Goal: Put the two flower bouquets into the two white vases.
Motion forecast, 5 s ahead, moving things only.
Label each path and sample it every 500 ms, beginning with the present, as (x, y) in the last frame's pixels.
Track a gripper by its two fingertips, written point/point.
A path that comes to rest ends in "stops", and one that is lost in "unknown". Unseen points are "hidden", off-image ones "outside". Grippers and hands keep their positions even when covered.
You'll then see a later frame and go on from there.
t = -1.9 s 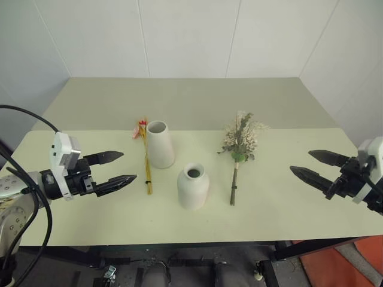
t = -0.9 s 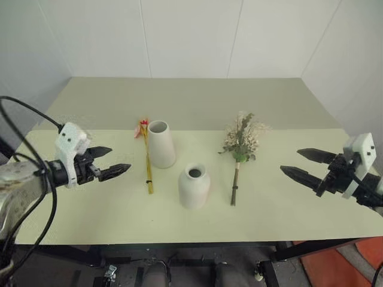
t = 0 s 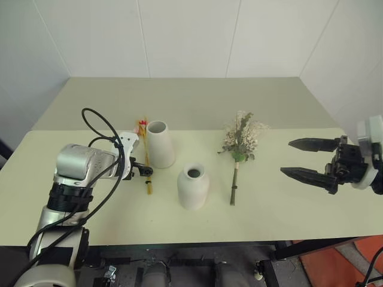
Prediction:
wheat bouquet with red flowers: (145, 152) (140, 152) (123, 132) (127, 47) (158, 36) (168, 52) (165, 68) (167, 72) (170, 73) (170, 72) (173, 72)
left gripper: (148, 169)/(153, 172) (141, 169)/(144, 173) (123, 153)/(124, 156) (132, 73)/(134, 75) (159, 69)/(163, 70) (164, 93)/(169, 94) (148, 117)/(164, 120) (149, 113)/(166, 117) (156, 102)/(171, 107) (173, 102)/(187, 107) (170, 98)/(179, 103)
right gripper: (288, 143)/(280, 169) (292, 142)/(287, 170) (291, 142)/(287, 170) (286, 147)/(281, 174) (286, 148)/(279, 177) (288, 151)/(279, 179) (289, 151)/(281, 179) (289, 150)/(281, 178) (287, 148)/(279, 177) (289, 149)/(280, 178) (290, 151)/(281, 180)

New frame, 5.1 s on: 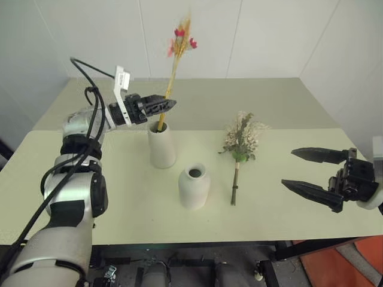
wheat bouquet with red flowers: (174, 72) (168, 74) (169, 66) (150, 81) (150, 94) (148, 97) (148, 97) (143, 96) (138, 97) (137, 96) (135, 94)
left gripper: (169, 97)/(177, 102) (172, 100)/(183, 104) (185, 93)/(196, 96) (176, 110)/(184, 121) (177, 111)/(186, 124) (175, 111)/(186, 123) (173, 110)/(184, 123) (159, 108)/(173, 123) (135, 118)/(150, 137) (127, 135)/(137, 159) (139, 141)/(141, 174)
right gripper: (291, 152)/(281, 181) (290, 152)/(280, 182) (294, 158)/(283, 188) (295, 159)/(284, 189) (293, 155)/(283, 185) (291, 152)/(280, 181) (289, 152)/(279, 179) (287, 150)/(277, 178) (285, 152)/(275, 179) (275, 160)/(265, 181) (247, 172)/(237, 178)

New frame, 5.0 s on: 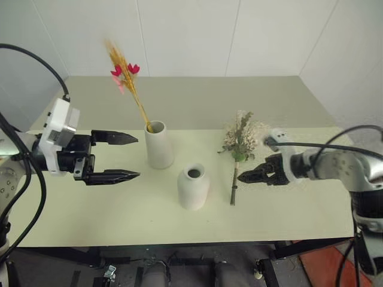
wheat bouquet with red flowers: (135, 94) (131, 95) (128, 96) (127, 96) (128, 96) stops
cream bouquet with pink roses: (240, 150) (235, 147) (258, 81) (252, 45) (210, 53) (191, 60) (190, 62) (188, 65) (183, 79) (185, 92) (196, 103)
left gripper: (139, 141)/(141, 174) (139, 142)/(140, 176) (141, 143)/(141, 176) (141, 144)/(141, 176) stops
right gripper: (247, 172)/(237, 178) (230, 163)/(226, 166) (248, 109)/(245, 112) (238, 78)/(234, 80) (201, 98)/(196, 101) (184, 109)/(179, 113) (181, 111)/(177, 115) (179, 112)/(174, 116) (177, 130)/(172, 133) (181, 139)/(175, 145) (195, 138)/(181, 152)

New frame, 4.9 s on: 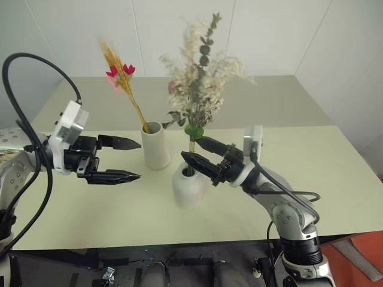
cream bouquet with pink roses: (196, 103) (195, 101) (194, 100) (189, 93) (193, 101) (195, 103) (197, 98) (210, 109) (214, 124) (217, 129) (217, 130)
left gripper: (142, 146)/(141, 176) (142, 147)/(142, 177) (143, 149)/(143, 178) (143, 149)/(143, 179) (143, 149)/(143, 179) (142, 152)/(142, 182) (143, 152)/(143, 182) (145, 152)/(145, 181) (145, 153)/(145, 182) (143, 154)/(142, 182) (140, 152)/(141, 180)
right gripper: (195, 139)/(181, 153) (195, 133)/(183, 145) (195, 127)/(186, 138) (195, 125)/(190, 135) (194, 140)/(189, 149) (189, 131)/(179, 141) (192, 130)/(181, 141) (200, 142)/(190, 158) (214, 158)/(208, 178) (246, 157)/(241, 179) (264, 152)/(257, 173)

